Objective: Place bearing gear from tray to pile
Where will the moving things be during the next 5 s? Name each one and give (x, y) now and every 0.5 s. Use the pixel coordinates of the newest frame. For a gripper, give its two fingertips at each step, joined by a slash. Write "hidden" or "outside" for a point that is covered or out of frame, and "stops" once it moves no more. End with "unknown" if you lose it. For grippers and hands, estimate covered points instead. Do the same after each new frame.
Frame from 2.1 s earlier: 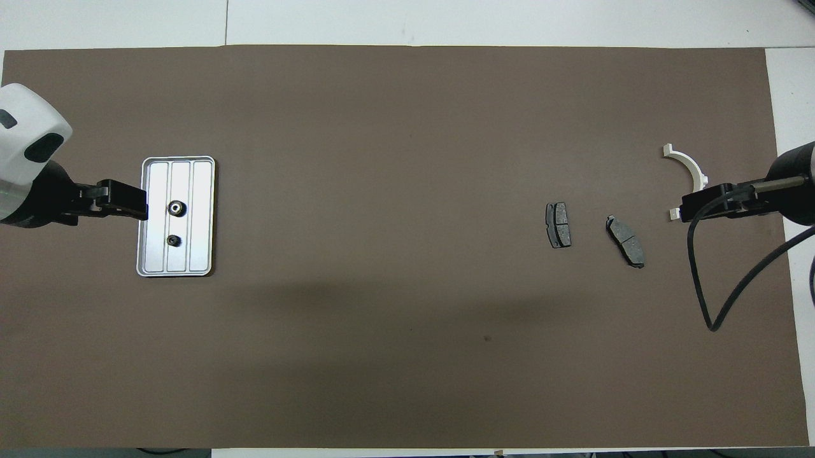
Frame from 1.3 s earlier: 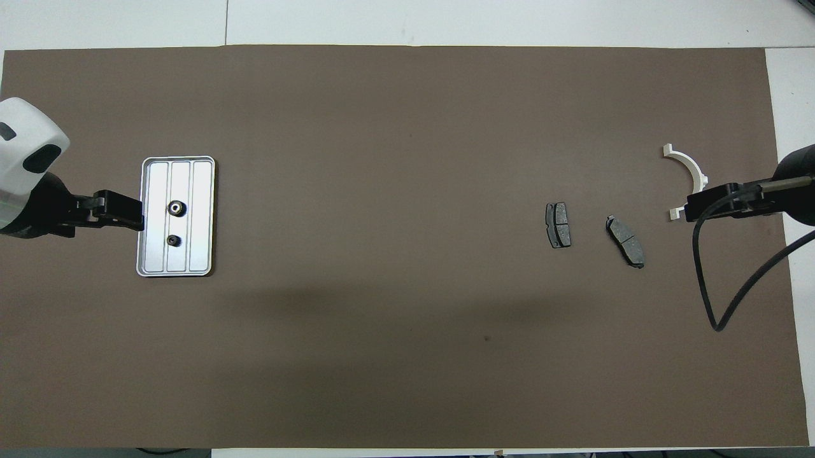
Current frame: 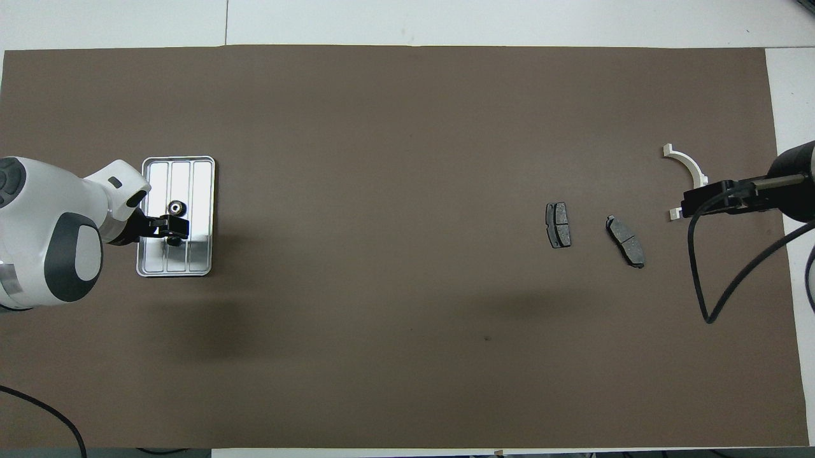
small black bearing gear: (173, 239) (173, 239) (173, 239) (172, 212) (305, 201) hidden hidden hidden hidden hidden (392, 247)
robot's left gripper: (181, 232)/(136, 235) (187, 240)/(146, 244) (177, 241)/(165, 243) (171, 228)/(159, 230) (292, 209)/(280, 214) (387, 240)/(377, 245) (396, 242)/(387, 248) (397, 245)/(388, 251) (403, 231)/(368, 252) (277, 185)/(228, 203) (171, 178)/(115, 191)
robot's right gripper: (757, 202)/(687, 208) (705, 190)/(645, 195) (663, 176)/(611, 179) stops

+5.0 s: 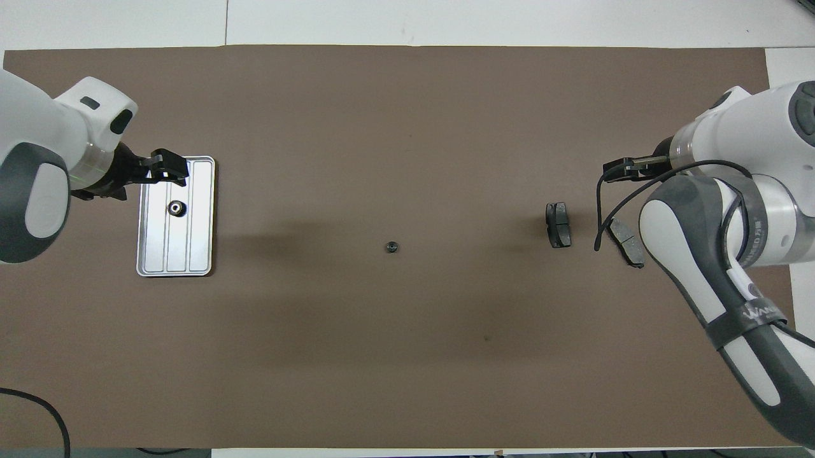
larger black bearing gear with silver centre: (177, 207) (177, 207) (177, 207) (177, 207) (177, 207) (177, 207) (175, 204) (165, 190) (164, 181) (187, 176) (195, 176)
robot's left gripper: (176, 179)/(120, 192) (117, 176)/(55, 190) (126, 181)/(66, 193) (163, 203)/(114, 211) (181, 205)/(136, 211) (189, 209)/(149, 216) (184, 209)/(168, 212) (173, 201)/(157, 204) (172, 184)/(155, 189) (199, 182)/(181, 188) (197, 183)/(180, 188)
robot's right gripper: (663, 172)/(611, 175) (663, 171)/(611, 174) (667, 170)/(615, 173) (668, 170)/(616, 173) (643, 174)/(591, 170) (562, 195)/(515, 175) (474, 231)/(430, 208) (417, 239)/(375, 218) (408, 235)/(369, 215) (408, 251)/(370, 232) (396, 245)/(382, 238)

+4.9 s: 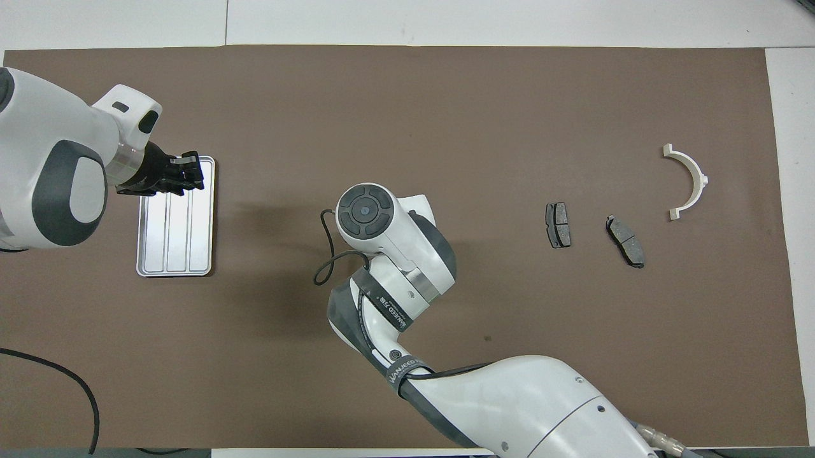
larger black bearing gear with silver centre: (194, 176) (199, 176) (294, 182) (331, 192) hidden hidden hidden hidden (382, 246) stops
robot's left gripper: (197, 182)/(180, 188) (203, 182)/(186, 188) (287, 194)/(270, 201) (378, 229)/(361, 238) (397, 237)/(381, 244) (389, 243)/(375, 250) (390, 243)/(376, 250) (390, 244)/(374, 252) (370, 198)/(325, 221) (179, 161)/(120, 182) (66, 192)/outside
robot's right gripper: (400, 247)/(378, 236) (397, 242)/(387, 237) (451, 204)/(439, 199) (598, 146)/(585, 147) (632, 135)/(621, 137) (622, 138)/(611, 139) (621, 137)/(610, 139) (630, 136)/(603, 139) (643, 134)/(602, 139) (598, 162)/(546, 153) (476, 223)/(432, 196)

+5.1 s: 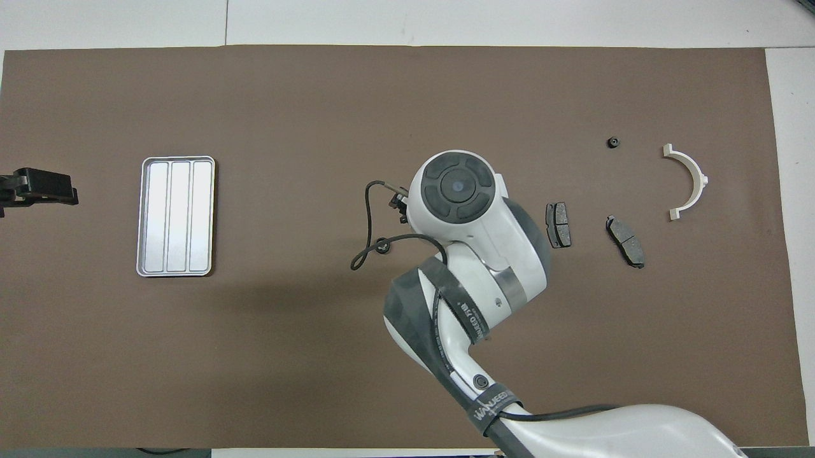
robot's left gripper: (66, 195)/outside (77, 202)/(7, 214) (81, 214)/(12, 226) (97, 213)/(31, 225) (100, 213)/(35, 225) (102, 213)/(36, 224) (103, 217)/(37, 228) (107, 226)/(41, 237) stops
robot's right gripper: (457, 236)/(414, 210) (415, 271)/(373, 248) (405, 277)/(367, 256) (408, 261)/(370, 239) (402, 255)/(367, 235) (391, 247)/(376, 239) (401, 245)/(386, 237) (478, 191)/(460, 186) (587, 150)/(567, 149) stops

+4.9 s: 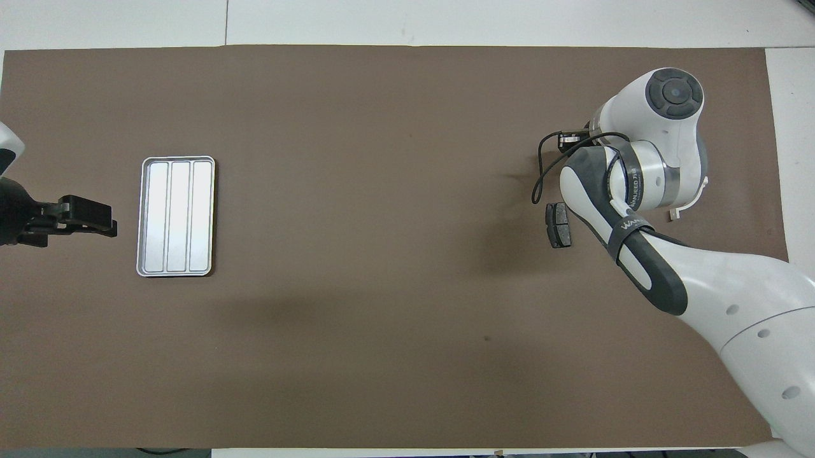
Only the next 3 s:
robot's right gripper: (588, 149)/(571, 149) (597, 145)/(567, 145) (616, 135)/(569, 135) (652, 143)/(600, 141) (753, 195)/(680, 190) (748, 228)/(674, 223) (746, 228)/(672, 224)

